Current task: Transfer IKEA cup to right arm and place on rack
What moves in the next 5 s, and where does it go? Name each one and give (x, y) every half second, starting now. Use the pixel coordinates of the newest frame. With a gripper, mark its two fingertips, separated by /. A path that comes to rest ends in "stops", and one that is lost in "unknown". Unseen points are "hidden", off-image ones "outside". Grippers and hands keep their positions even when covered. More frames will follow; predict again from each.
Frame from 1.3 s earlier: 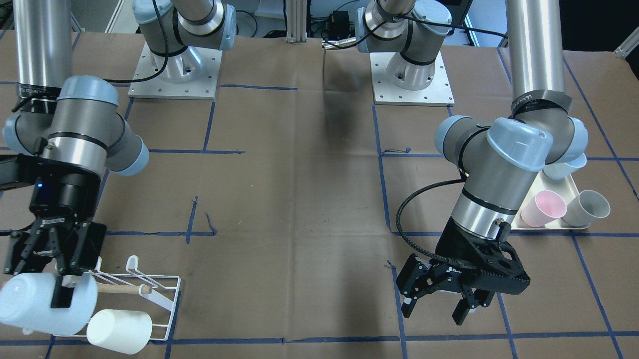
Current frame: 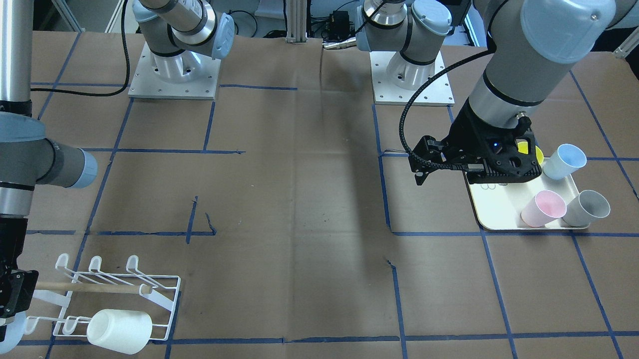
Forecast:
light blue cup: (2, 332) (13, 334) (24, 334) (35, 333) (46, 331) stops
robot's left gripper: (466, 181)/(420, 182) (466, 174)/(419, 175) (467, 169)/(420, 170) (465, 168)/(418, 168) stops
robot's right gripper: outside (15, 346)/outside (36, 342)/outside (37, 339)/outside (29, 333)/outside (7, 318)/outside (47, 271)/outside (166, 210)/(120, 212) (185, 153)/(138, 154) (192, 118)/(142, 118) (192, 117)/(144, 116)

